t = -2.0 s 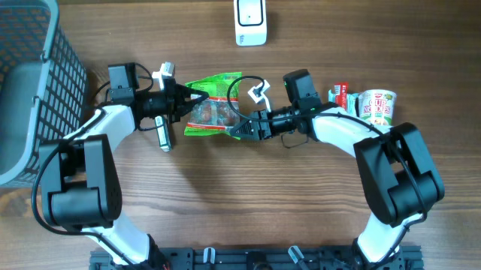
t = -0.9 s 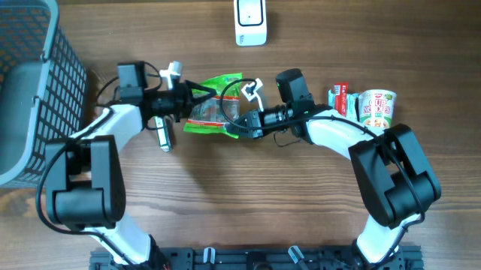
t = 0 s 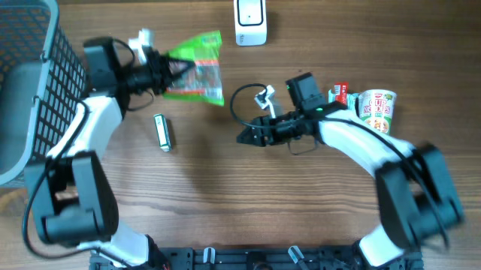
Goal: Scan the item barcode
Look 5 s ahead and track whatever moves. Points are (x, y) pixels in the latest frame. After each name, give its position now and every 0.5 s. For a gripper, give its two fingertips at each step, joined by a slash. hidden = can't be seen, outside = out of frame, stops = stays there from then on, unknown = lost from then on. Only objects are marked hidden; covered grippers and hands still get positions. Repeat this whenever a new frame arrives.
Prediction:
green snack bag: (195, 69) hidden hidden hidden hidden hidden hidden hidden hidden hidden (283, 124)
red stick packet: (340, 112) (328, 112) (317, 112) stops
robot's left gripper: (192, 61)/(192, 61) outside outside outside (257, 1)/(257, 1) (262, 11)/(262, 11) outside outside outside (261, 44)/(261, 44) (282, 107)/(282, 107)
robot's right gripper: (239, 139)/(250, 139) (264, 142)/(292, 130) (268, 139)/(299, 128) (269, 139)/(299, 128) (269, 139)/(299, 128) (268, 139)/(299, 128) (269, 139)/(299, 128) (268, 139)/(299, 128) (267, 135)/(298, 124) (283, 125)/(316, 115) (314, 126)/(351, 120)

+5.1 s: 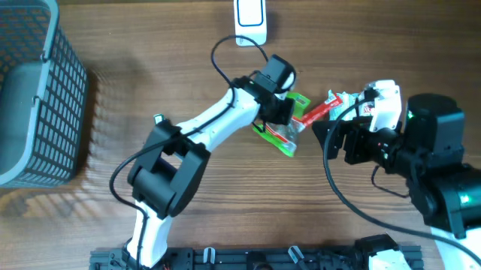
green snack bag: (283, 124) (298, 136) stops
red stick packet: (316, 113) (328, 124) (331, 126) stops
robot's left gripper: (287, 115)/(287, 115) (308, 127)/(328, 135) (263, 79)/(294, 83) (155, 86)/(187, 71) (101, 73)/(135, 51) (76, 79)/(110, 54) stops
robot's right gripper: (313, 125)/(350, 121) (310, 123)/(347, 119) (310, 116)/(345, 111) (247, 125)/(278, 119) (179, 133)/(213, 118) (155, 146)/(178, 132) (150, 145)/(170, 133) (159, 134)/(174, 127) (169, 138)/(178, 134) (201, 129)/(204, 127) (244, 112)/(249, 110)

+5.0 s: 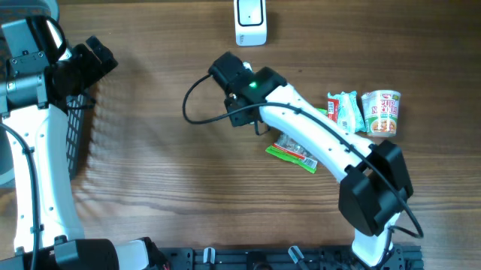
green snack bag: (301, 139) (301, 139) (304, 139) (307, 139) (315, 141) (330, 144) (339, 145) (350, 146) stops
red stick packet: (331, 127) (331, 127) (335, 130) (338, 132) (346, 141) (363, 161) (365, 164) (367, 169) hidden (367, 169) hidden
light blue packet: (346, 113) (346, 113) (349, 114) (353, 114) (356, 114) hidden hidden hidden (368, 116) stops
cup of instant noodles: (381, 113) (381, 113) (383, 113) (385, 113) (390, 112) (400, 110) (401, 109) stops
robot's right gripper: (244, 112)/(249, 110) (235, 129)/(249, 124) (235, 129)/(260, 119) (266, 129)/(266, 129) (305, 118)/(305, 118) (293, 127)/(297, 127) (322, 147)/(328, 147) (251, 127)/(262, 125) (228, 124)/(247, 117) (233, 129)/(246, 125) (248, 113)/(256, 110)

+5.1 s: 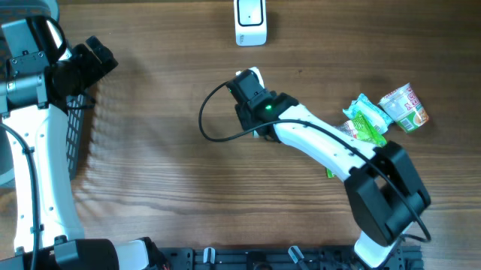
small green and white box: (252, 120) (253, 123) (252, 124) (256, 122) hidden hidden hidden (246, 110) (249, 120) (250, 124) (250, 124)
robot's right gripper: (251, 107)/(259, 104) (236, 120)/(268, 109) (244, 130)/(258, 127) (253, 121)/(261, 119) (259, 113)/(266, 111) (245, 119)/(252, 117) (227, 126)/(231, 124) (242, 109)/(247, 109) (244, 109)/(256, 108) (251, 108)/(277, 103) (250, 116)/(266, 107)

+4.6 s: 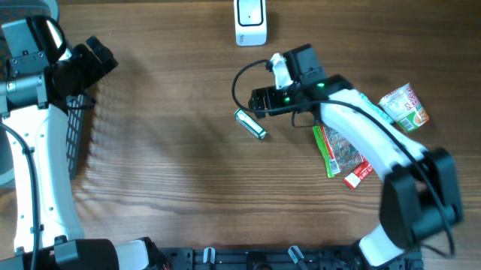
small green and white box: (250, 124) (250, 124) (250, 124) (240, 125) (224, 122) (237, 118) (239, 117) hidden hidden hidden hidden
robot's right gripper: (250, 104)/(280, 97) (245, 122)/(261, 110) (245, 127)/(254, 119) (236, 125)/(240, 123) (222, 121)/(226, 120) (233, 116)/(243, 115) (245, 109)/(264, 103) (232, 125)/(253, 112) (231, 127)/(250, 118) (234, 128)/(248, 122) (237, 127)/(245, 124)

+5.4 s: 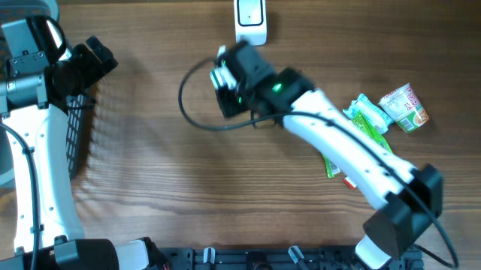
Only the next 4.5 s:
small green and white box: (222, 83) (236, 38) (244, 9) (247, 15) (250, 19) (251, 20) (251, 20) (267, 21) (317, 61) (342, 111)
robot's right gripper: (221, 95)/(229, 93) (237, 20)/(245, 20) (235, 11)/(237, 13) (246, 23)/(247, 27) (247, 25)/(248, 28) (248, 27)/(249, 31) (248, 25)/(249, 28) (259, 18)/(263, 22) (323, 79)/(334, 80) (334, 126)/(347, 126)

